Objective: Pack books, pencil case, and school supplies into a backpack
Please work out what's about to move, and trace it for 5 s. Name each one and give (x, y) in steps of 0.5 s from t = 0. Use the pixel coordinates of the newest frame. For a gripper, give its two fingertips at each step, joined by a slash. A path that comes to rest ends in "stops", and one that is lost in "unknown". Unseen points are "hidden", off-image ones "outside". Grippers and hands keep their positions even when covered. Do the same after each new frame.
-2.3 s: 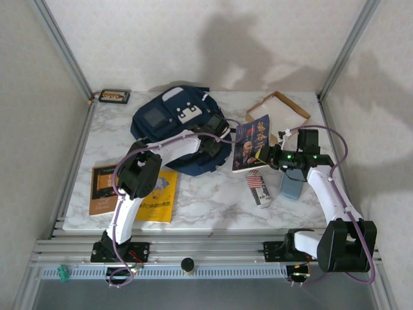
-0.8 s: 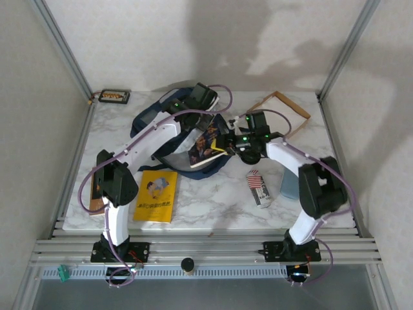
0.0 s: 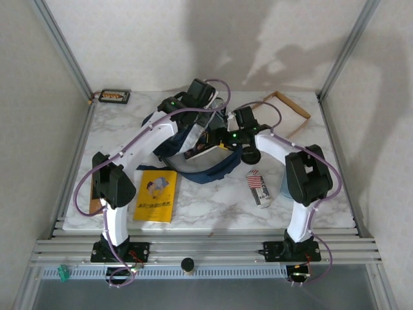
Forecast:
dark blue book: (201, 138) (195, 139) (193, 138) (192, 133) (195, 130) hidden hidden hidden hidden hidden hidden
left gripper: (206, 121)/(204, 123) (206, 120)/(204, 122) (205, 119)/(203, 121) (205, 119)/(203, 121) (207, 120)/(205, 122) (190, 143)/(188, 147) (169, 172)/(167, 177) (157, 191)/(155, 198) (160, 194)/(157, 200) stops
right gripper: (207, 139)/(209, 143) (205, 137)/(209, 143) (203, 149)/(204, 153) (199, 141)/(201, 145) (208, 140)/(209, 143) (196, 158)/(197, 162) (178, 180)/(180, 185) (164, 190)/(166, 195) (162, 186)/(164, 192) (162, 188)/(165, 195) (162, 190)/(165, 195)

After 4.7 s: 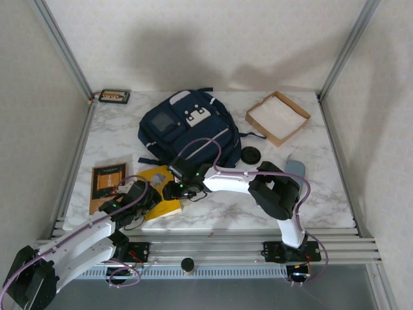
yellow book: (158, 192) (157, 192) (155, 180) (171, 148) (185, 133) (188, 133) (193, 134) (201, 133) (240, 124) (266, 120) (270, 124)
left gripper: (160, 195)/(157, 201) (160, 194)/(157, 200) (152, 170)/(153, 181) (164, 153)/(163, 165) (177, 150)/(174, 161) (181, 148)/(178, 157) (186, 146)/(183, 154) (192, 145)/(190, 154) (212, 146)/(208, 158) (225, 150)/(222, 160) (229, 154)/(227, 160)
right gripper: (162, 191)/(165, 197) (162, 189)/(165, 193) (164, 177)/(166, 180) (183, 147)/(184, 150) (197, 134)/(201, 139) (202, 136)/(209, 144) (207, 138)/(216, 148) (215, 140)/(219, 146) (248, 135)/(249, 138) (270, 133)/(271, 136) (274, 136)/(275, 139)

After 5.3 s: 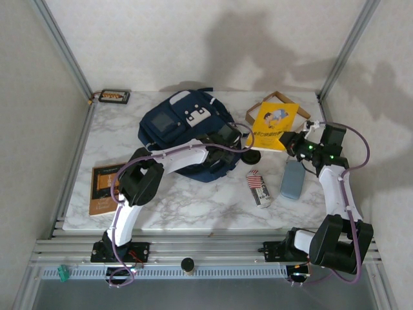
navy backpack: (190, 134) (190, 137) (191, 141) (192, 143) (192, 143) (192, 140) stops
yellow book: (272, 127) (244, 131) (216, 135) (199, 138) (199, 137) (202, 131) hidden hidden hidden hidden hidden
orange-brown book: (108, 189) (108, 189) (108, 189) (108, 189) (108, 189) (108, 189) (108, 189) (108, 189) (108, 189) (115, 185) (123, 180)
left gripper: (232, 157)/(230, 160) (224, 146)/(222, 149) (217, 136)/(215, 138) (212, 127)/(210, 129) (215, 127)/(213, 129) (219, 130)/(217, 132) (167, 140)/(168, 145) (113, 153)/(116, 160) (107, 170)/(106, 176) (117, 175)/(116, 180) (132, 177)/(130, 181)
right gripper: (276, 138)/(277, 141) (249, 137)/(251, 140) (222, 136)/(224, 139) (208, 134)/(215, 142) (207, 149)/(210, 154) (215, 149)/(217, 153) (200, 159)/(201, 163) (181, 169)/(182, 174) (177, 172)/(178, 176) (167, 171)/(169, 176) (156, 169)/(157, 174)

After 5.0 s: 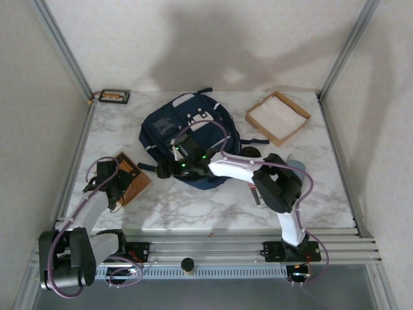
orange-brown book: (123, 180) (123, 180) (123, 179) (125, 177) (134, 167) (147, 137) (161, 134) (175, 130) (175, 131) (186, 130) (194, 127)
left gripper: (132, 177)/(130, 181) (131, 180)/(129, 185) (131, 182)/(129, 186) (126, 176)/(124, 182) (111, 149)/(108, 161) (119, 133)/(114, 147) (143, 128)/(136, 148) (166, 123)/(158, 149) (172, 129)/(168, 139) (182, 129)/(179, 134) (188, 125)/(185, 133)
right gripper: (156, 169)/(157, 174) (135, 169)/(138, 177) (135, 171)/(137, 178) (133, 169)/(135, 173) (134, 160)/(136, 164) (157, 134)/(159, 137) (174, 130)/(176, 134) (190, 127)/(192, 130) (196, 131)/(202, 138) (203, 132)/(211, 140) (210, 134)/(213, 137)

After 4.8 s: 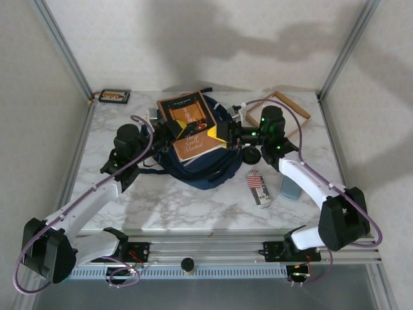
orange-brown book: (191, 127) (209, 125) (262, 122) (273, 128) (272, 130) (251, 143) (216, 155) (205, 145) (203, 141) (202, 139) hidden
left gripper: (187, 125)/(185, 130) (196, 130)/(190, 142) (222, 152)/(217, 167) (235, 164)/(230, 175) (229, 165)/(227, 168) (224, 149)/(222, 151) (219, 130)/(217, 132) (219, 130)/(217, 132) (225, 133)/(223, 135) (228, 134)/(226, 137) (225, 130)/(221, 140)
right gripper: (207, 132)/(210, 136) (224, 134)/(226, 137) (268, 131)/(269, 134) (279, 136)/(280, 139) (277, 138)/(279, 141) (258, 150)/(259, 154) (227, 156)/(229, 160) (218, 139)/(222, 144) (218, 142)/(221, 146) (220, 145)/(222, 149) (229, 151)/(230, 156)

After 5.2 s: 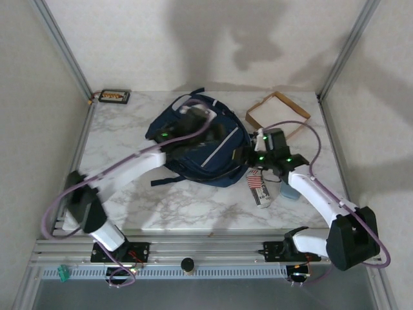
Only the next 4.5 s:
navy backpack: (199, 138) (200, 139) (200, 139) (198, 136) (193, 134) stops
round black case: hidden (257, 149) (257, 149) (257, 149) hidden (247, 131) stops
left gripper: (224, 129)/(219, 141) (187, 145)/(183, 155) (168, 154)/(166, 160) (166, 156)/(164, 158) (164, 154)/(162, 157) (163, 155)/(161, 158) (166, 156)/(164, 158) stops
right gripper: (232, 154)/(234, 159) (223, 165)/(224, 172) (219, 170)/(221, 176) (221, 163)/(223, 167) (223, 154)/(225, 160) (217, 157)/(220, 165) (197, 164)/(199, 171) (176, 171)/(179, 178) (179, 171)/(181, 176) (187, 175)/(188, 181)

